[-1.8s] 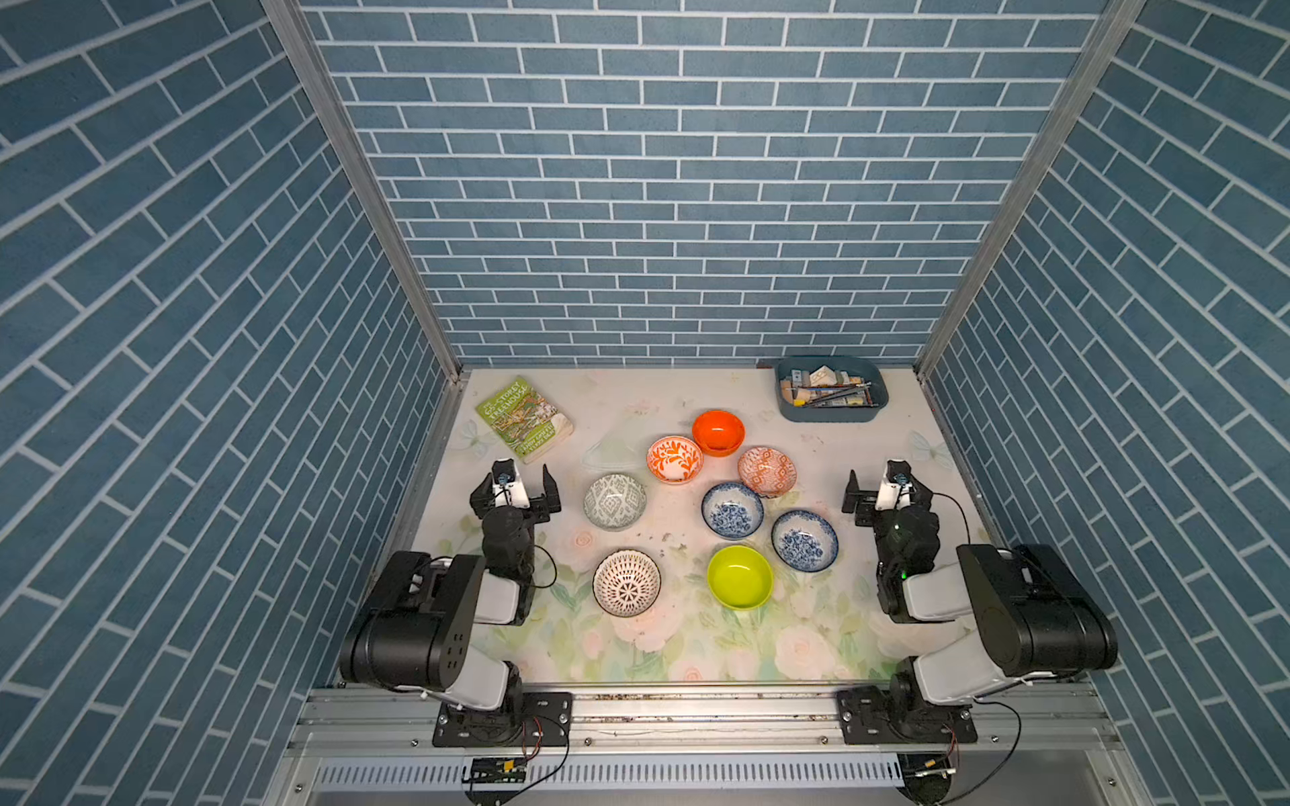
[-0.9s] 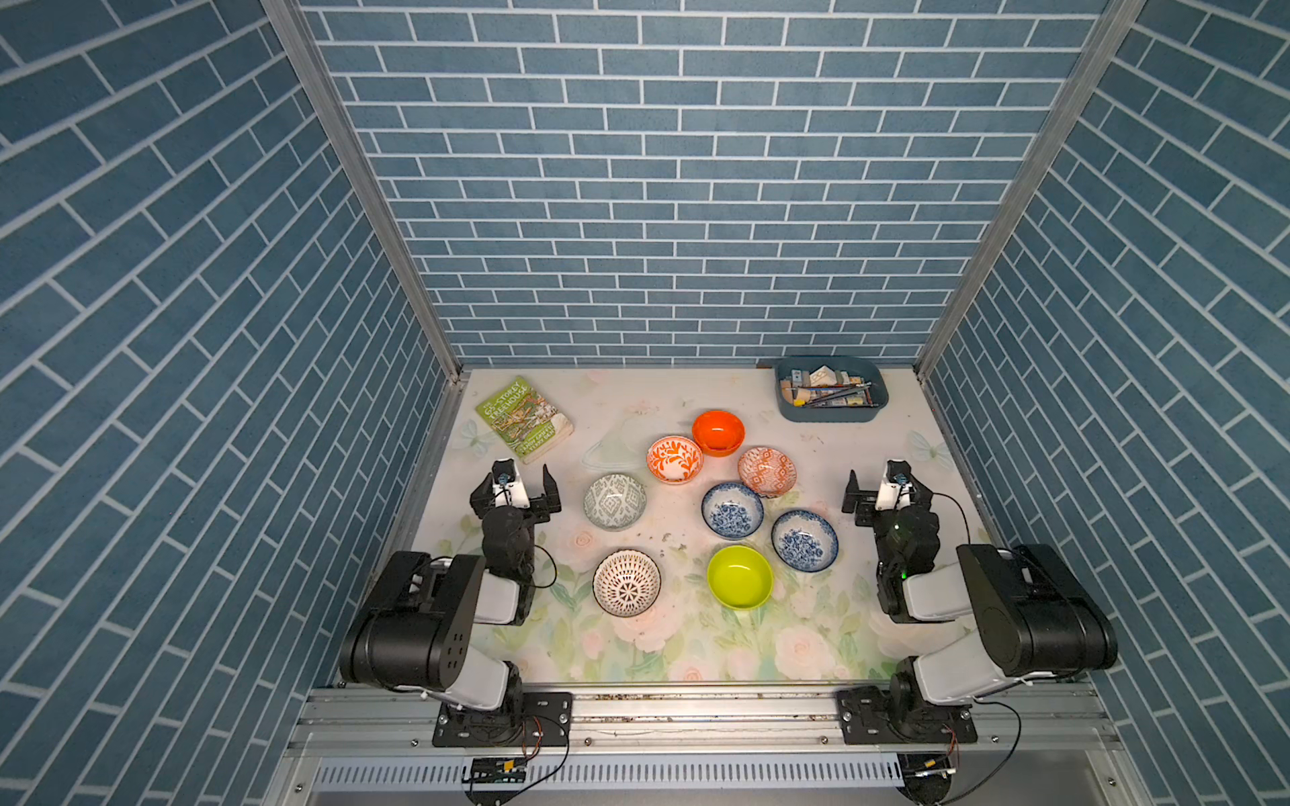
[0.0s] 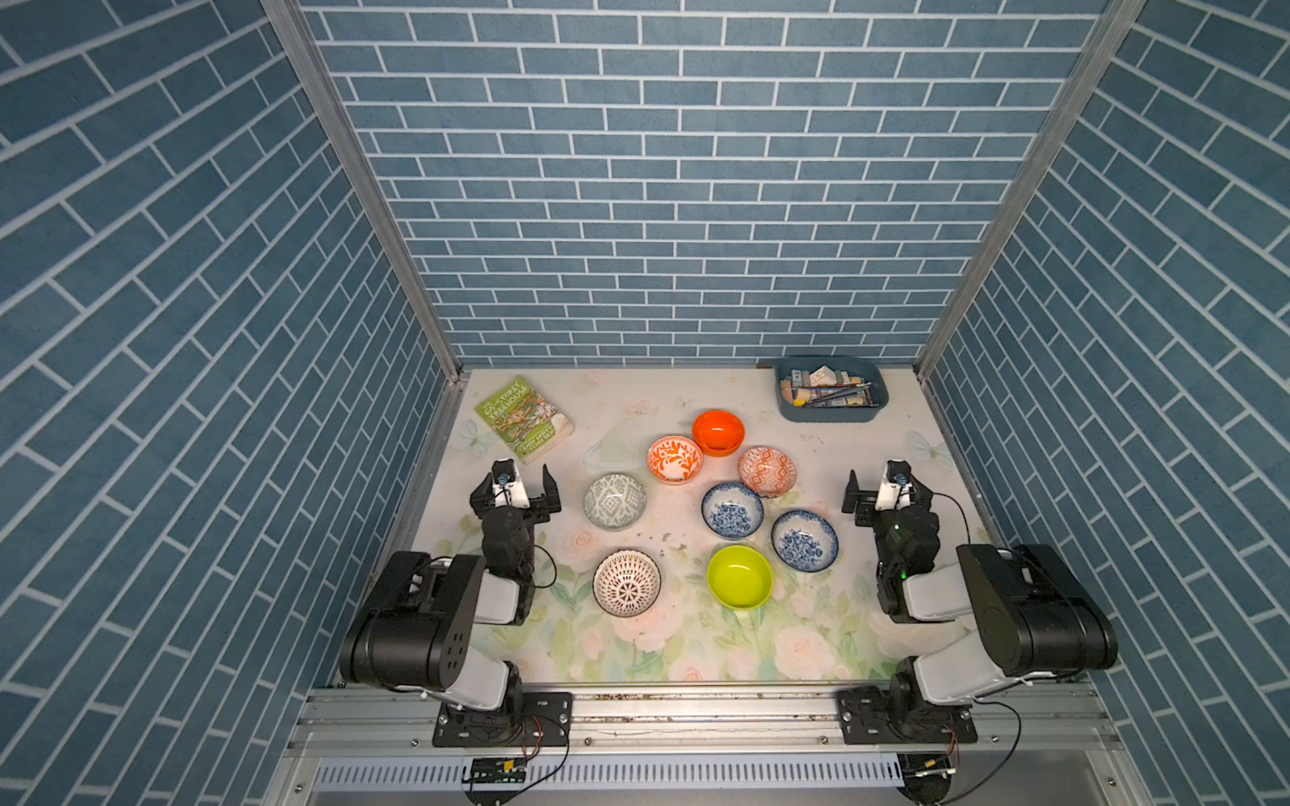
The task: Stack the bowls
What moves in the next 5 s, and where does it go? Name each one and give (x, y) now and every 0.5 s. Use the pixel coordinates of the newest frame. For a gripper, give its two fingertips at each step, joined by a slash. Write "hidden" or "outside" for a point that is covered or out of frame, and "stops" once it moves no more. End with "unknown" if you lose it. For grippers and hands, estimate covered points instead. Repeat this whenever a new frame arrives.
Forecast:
grey-green patterned bowl: (615, 500) (615, 500) (615, 500) (615, 500) (615, 500) (615, 500) (615, 499) (620, 486) (627, 472) stops
left gripper: (490, 469)/(544, 463) (484, 464)/(538, 453) (471, 457)/(524, 439) (486, 447)/(529, 430) (539, 454)/(568, 456) (590, 481)/(610, 501) (593, 497)/(609, 510) (599, 490)/(614, 496) (607, 477)/(621, 483) (613, 472)/(629, 484) (615, 460)/(633, 484)
right gripper: (853, 469)/(909, 474) (853, 469)/(909, 474) (866, 459)/(926, 465) (862, 462)/(897, 450) (824, 480)/(833, 449) (789, 488)/(795, 455) stops

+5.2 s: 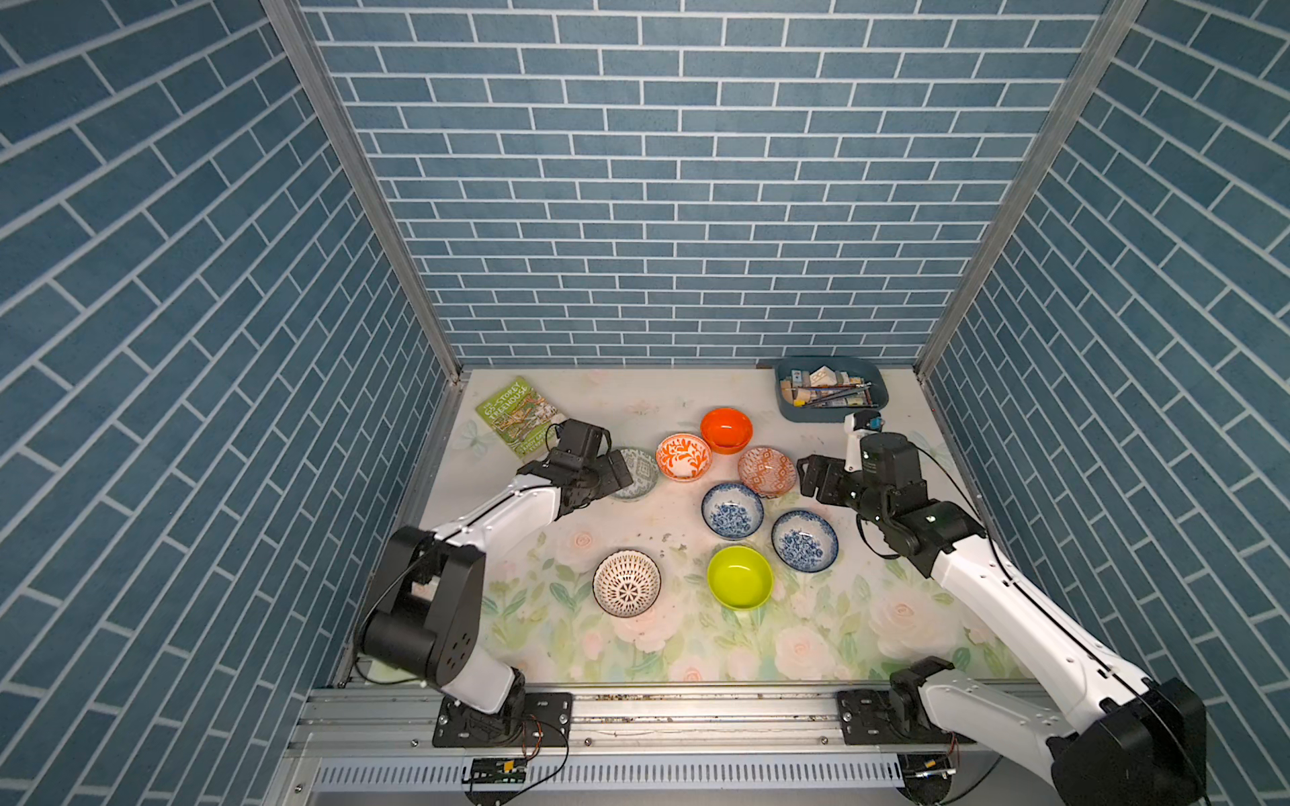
white bowl with dark lattice pattern: (627, 582) (627, 582) (627, 582) (627, 582) (627, 582) (631, 558) (611, 439) (615, 453) (619, 460) (629, 462) (630, 463)
left gripper: (615, 453)/(633, 482) (607, 492)/(621, 526) (607, 541)/(619, 572) (602, 573)/(615, 594) (599, 586)/(613, 596) (603, 566)/(615, 574) (587, 445)/(601, 449) (591, 457)/(605, 461) (595, 464)/(609, 468) (606, 466)/(620, 470) (608, 467)/(622, 472)
right gripper: (800, 492)/(804, 457) (792, 502)/(798, 467) (785, 506)/(790, 472) (778, 508)/(782, 475) (776, 508)/(780, 474) (774, 498)/(778, 463) stops

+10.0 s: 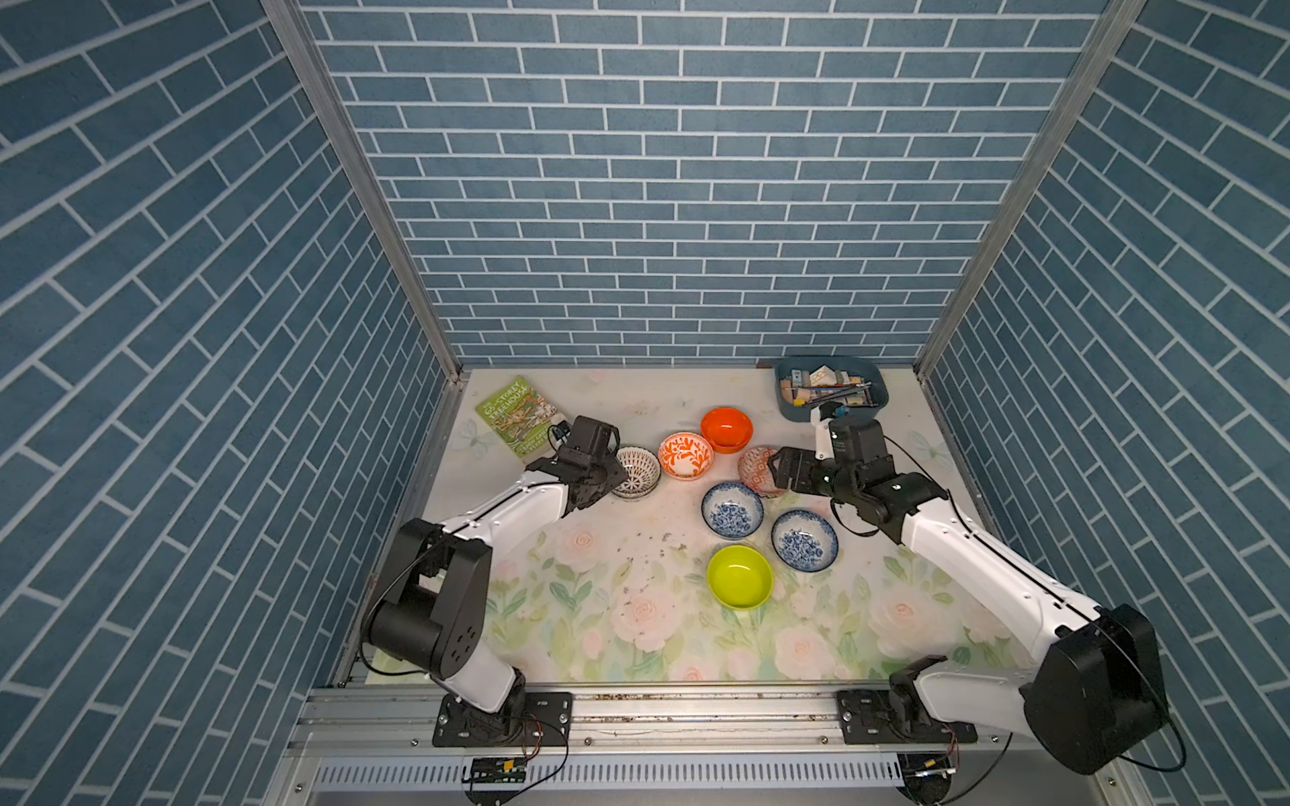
red fine-patterned bowl: (766, 472) (766, 472) (766, 472) (766, 472) (768, 472) (774, 472) (758, 445) (728, 411) (699, 421) (687, 432) (687, 443)
left gripper: (611, 461)/(629, 478) (612, 444)/(629, 467) (620, 437)/(638, 467) (625, 437)/(643, 468) (627, 437)/(645, 469) (625, 440)/(642, 472) (621, 440)/(638, 472) (615, 439)/(631, 472) (608, 449)/(624, 482) stops
right gripper: (772, 484)/(776, 449) (786, 474)/(793, 447) (786, 471)/(795, 450) (786, 476)/(797, 463) (788, 477)/(798, 469) (792, 478)/(802, 469) (779, 453)/(788, 445) (752, 420)/(760, 415) (720, 427)/(730, 422) (706, 434)/(716, 430) (703, 443)/(713, 439)

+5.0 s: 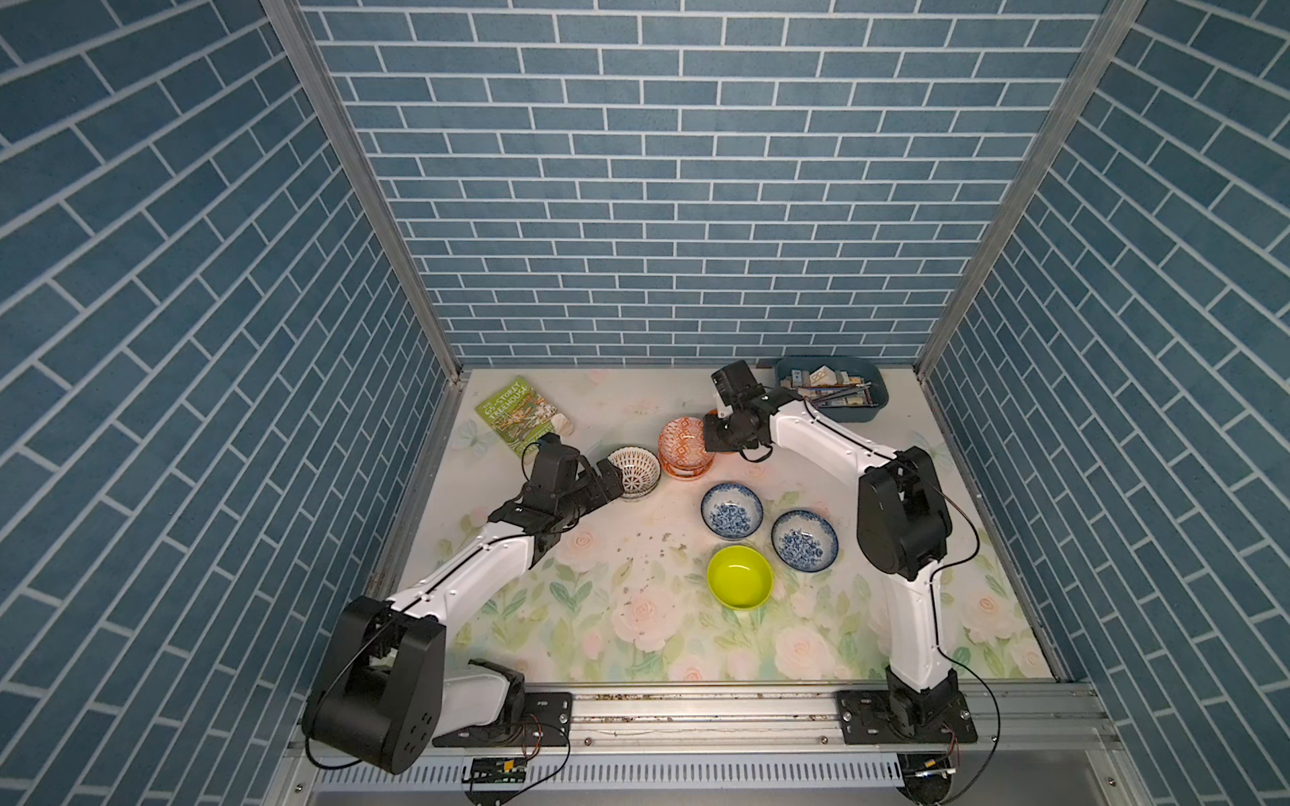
left gripper: (607, 459)/(623, 492) (607, 459)/(623, 492) (608, 456)/(625, 488) (610, 452)/(627, 484) (618, 446)/(635, 479) (631, 439)/(647, 473) stops
right gripper: (703, 443)/(713, 439) (702, 450)/(712, 443) (713, 444)/(722, 430) (727, 435)/(736, 413) (743, 426)/(751, 400) (756, 420)/(764, 394) (756, 413)/(766, 389) (750, 418)/(761, 399) (740, 429)/(752, 419) (747, 444)/(759, 438) (751, 449)/(764, 443)

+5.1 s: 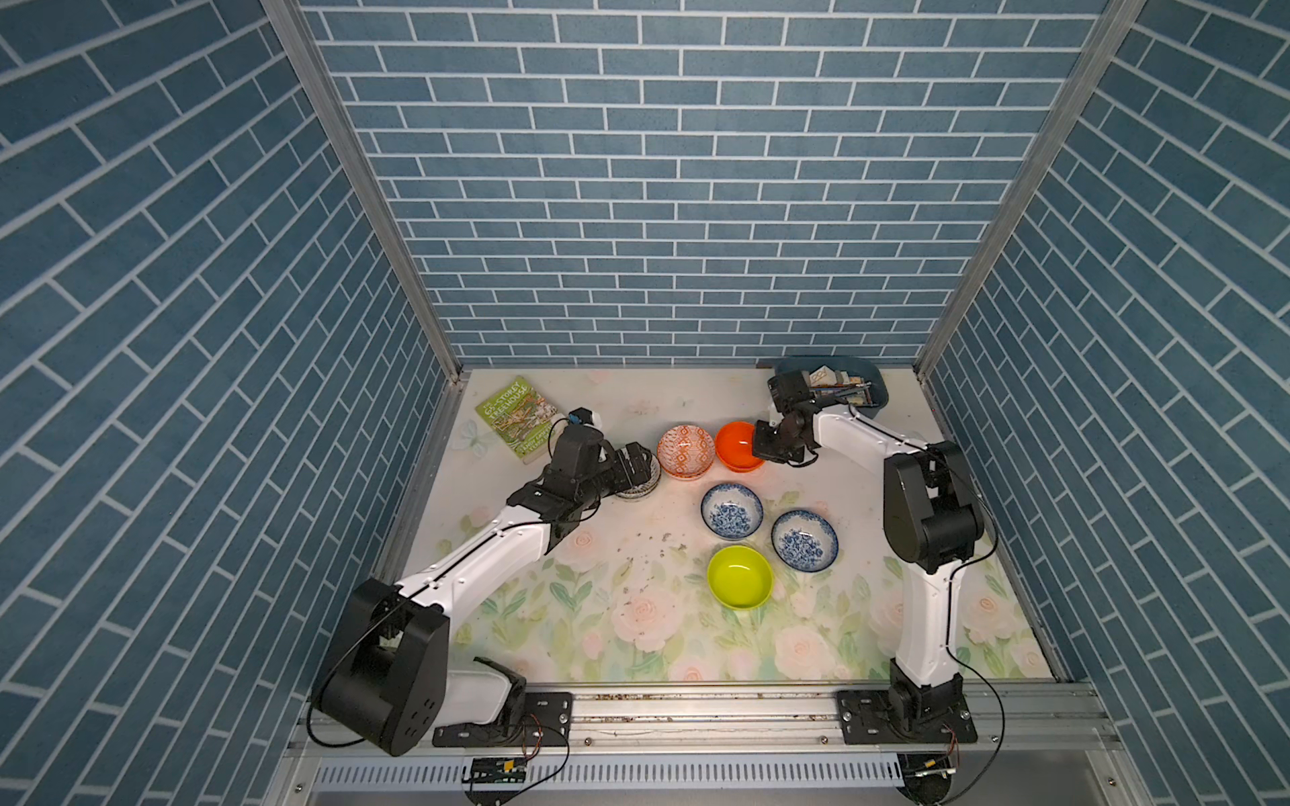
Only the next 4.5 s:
lime green bowl: (740, 576) (740, 576) (740, 576) (740, 576) (740, 576) (740, 576) (740, 579) (740, 585) (740, 570) (743, 543)
left gripper: (635, 443)/(651, 480) (636, 443)/(652, 480) (637, 443)/(653, 481) (652, 461)/(664, 500) (693, 514)/(697, 553) (732, 569)/(730, 601) (729, 577)/(731, 594) (718, 590)/(728, 588) (717, 576)/(729, 569) (722, 549)/(735, 542)
right gripper: (752, 449)/(764, 443) (750, 453)/(761, 442) (748, 457)/(758, 441) (747, 490)/(753, 464) (754, 525)/(756, 492) (766, 528)/(766, 490) (764, 523)/(764, 486) (761, 522)/(761, 486) (759, 528)/(759, 493) (765, 535)/(765, 499)

